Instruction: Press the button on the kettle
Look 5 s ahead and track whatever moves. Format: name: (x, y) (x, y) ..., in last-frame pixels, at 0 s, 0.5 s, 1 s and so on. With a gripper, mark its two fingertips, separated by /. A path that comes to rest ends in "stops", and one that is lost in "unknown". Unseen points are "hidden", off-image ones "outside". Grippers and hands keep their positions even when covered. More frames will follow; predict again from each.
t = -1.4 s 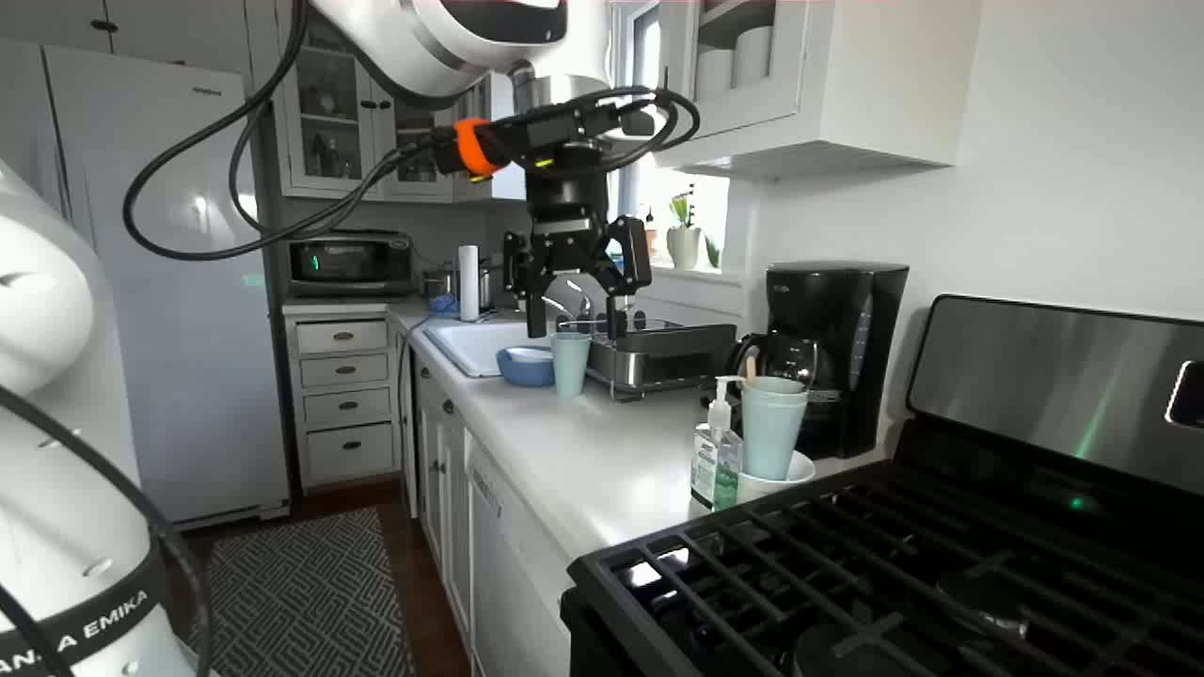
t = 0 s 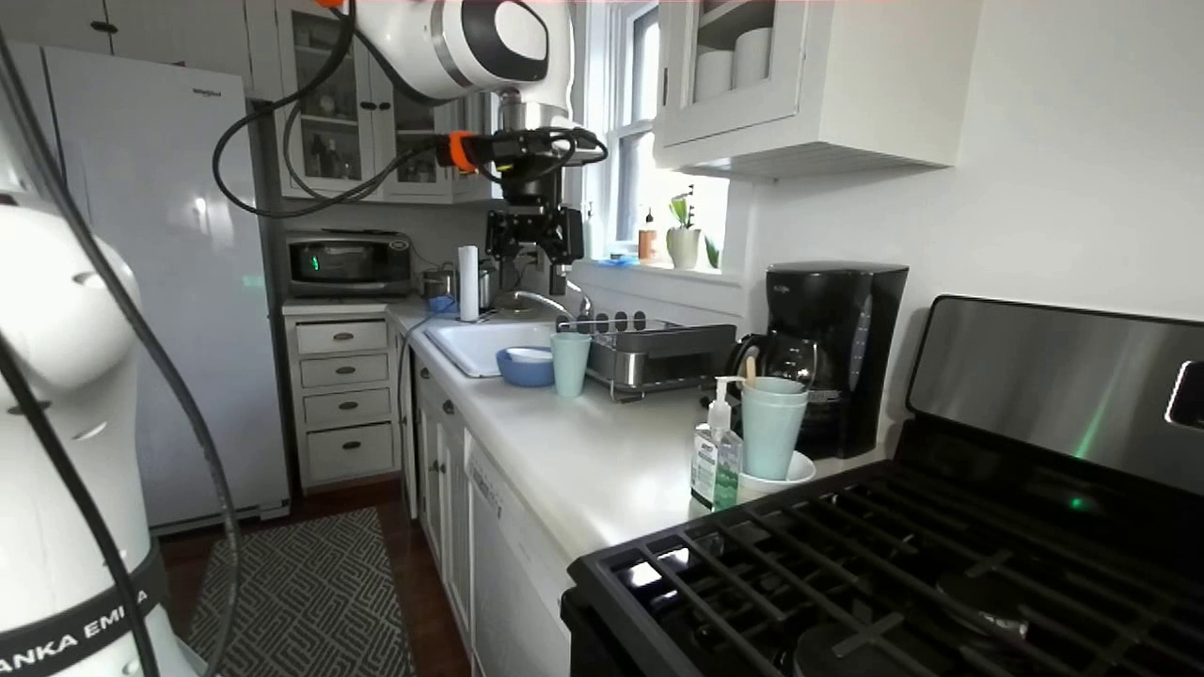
gripper: (559, 294)/(512, 290) (583, 343)/(552, 335) (604, 376)/(588, 367) (603, 378)/(587, 369) (639, 389)/(621, 379) (678, 407)/(671, 402) (695, 412)/(695, 412) (707, 416)/(706, 415) (716, 420)/(715, 420) stops

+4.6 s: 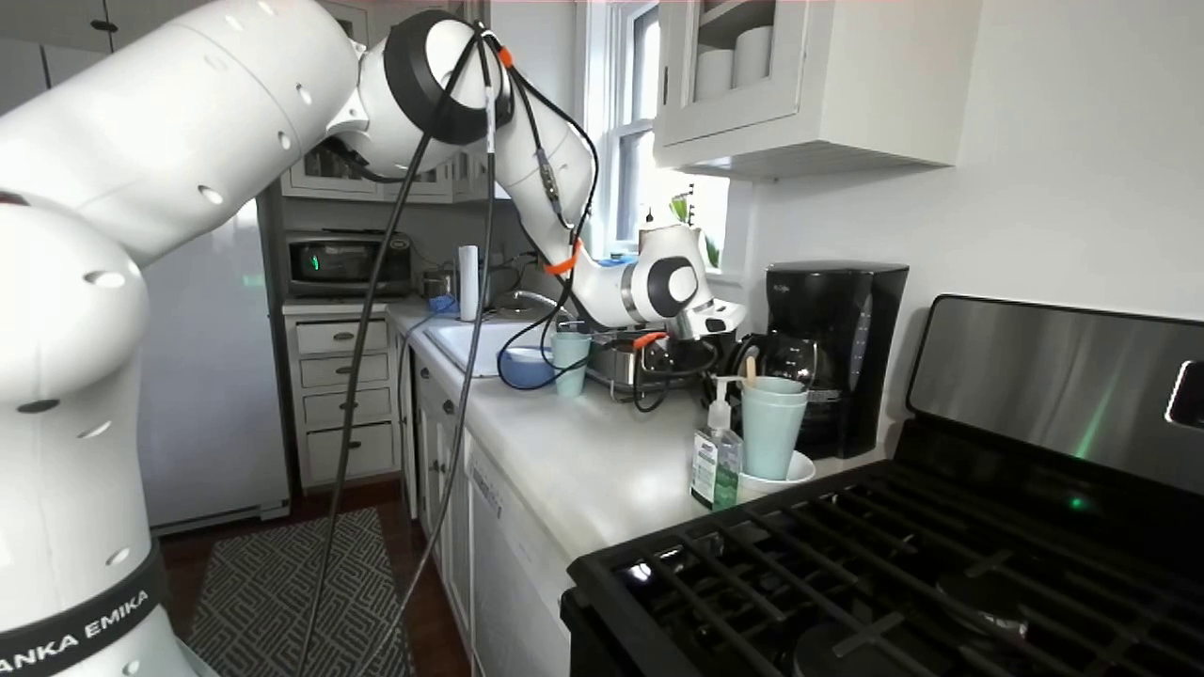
gripper: (722, 425)/(722, 424) (724, 425)/(723, 425) (724, 425)/(724, 425) (727, 426)/(726, 426) (726, 426)/(726, 426) (726, 426)/(726, 426) (702, 420)/(702, 420) (667, 406)/(667, 405) (642, 392)/(642, 391) (641, 346)/(633, 335) (655, 301)/(644, 282)

